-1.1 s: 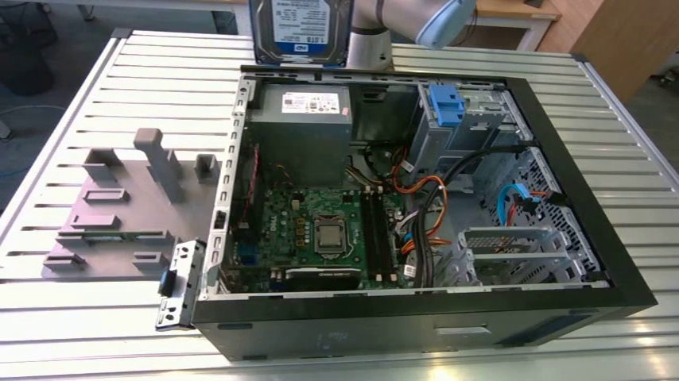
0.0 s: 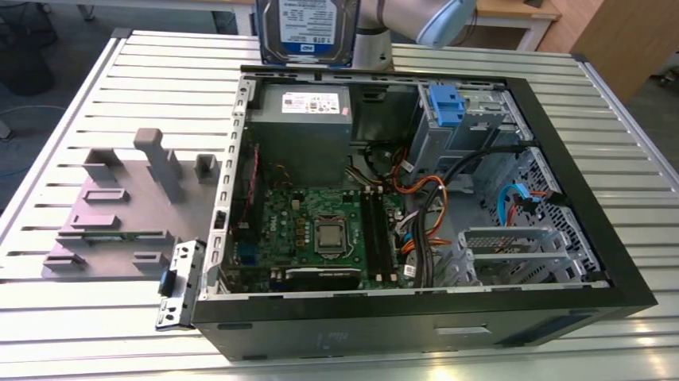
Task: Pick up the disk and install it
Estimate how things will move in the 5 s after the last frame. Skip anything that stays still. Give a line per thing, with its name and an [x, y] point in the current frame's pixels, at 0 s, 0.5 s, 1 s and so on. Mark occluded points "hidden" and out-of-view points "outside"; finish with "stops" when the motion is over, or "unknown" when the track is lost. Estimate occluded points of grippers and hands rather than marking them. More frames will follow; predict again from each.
hard disk in blue caddy: [308, 21] [310, 21] [312, 22] [315, 22] [318, 22] [320, 22] [323, 22] [325, 22] [327, 22] stops

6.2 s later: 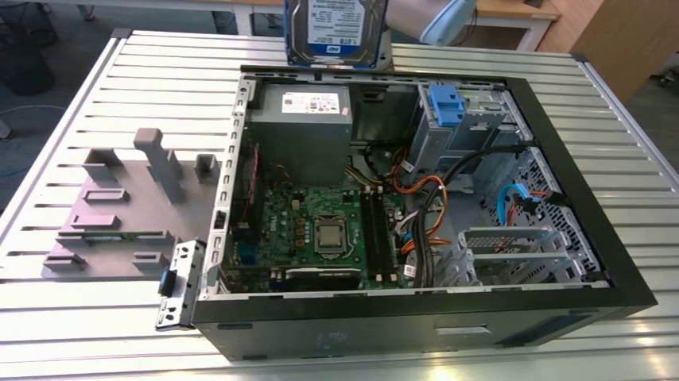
hard disk in blue caddy: [336, 23] [338, 23] [340, 23] [342, 23] [344, 23] [346, 23] [348, 23] [350, 23] [352, 23] stops

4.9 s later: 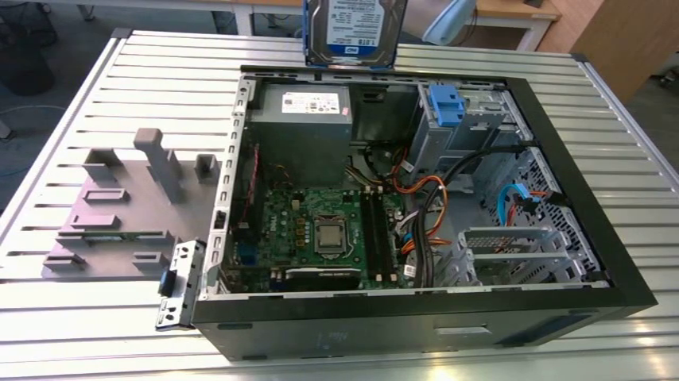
hard disk in blue caddy: [355, 23] [357, 23] [359, 23] [361, 24] [362, 24] [364, 24] [366, 24] [367, 24] stops

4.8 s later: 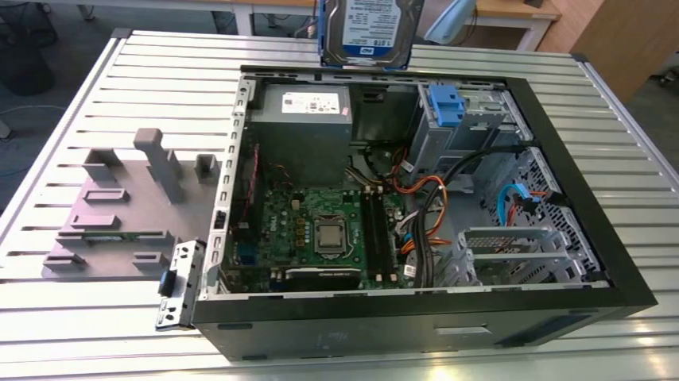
hard disk in blue caddy: [371, 24] [374, 24] [375, 24] [377, 24] [379, 24] [381, 24] [382, 24] [384, 24] [386, 24] stops

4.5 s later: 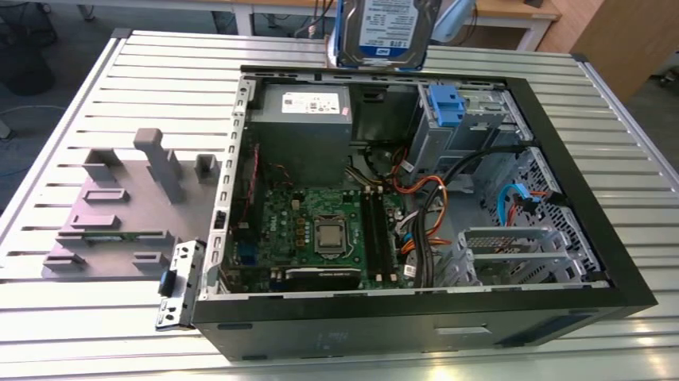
hard disk in blue caddy: [388, 24] [390, 25] [392, 25] [394, 25] [396, 25] [398, 25] [399, 25] [401, 25] [403, 25] stops

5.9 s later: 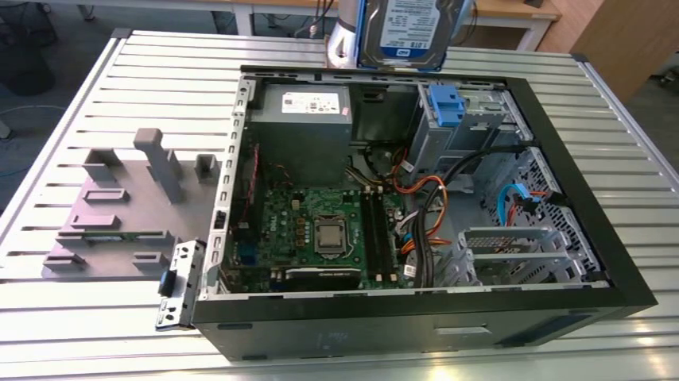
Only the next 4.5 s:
hard disk in blue caddy: [411, 25] [412, 25] [413, 25] [415, 25] [417, 26] [419, 26] [420, 26] stops

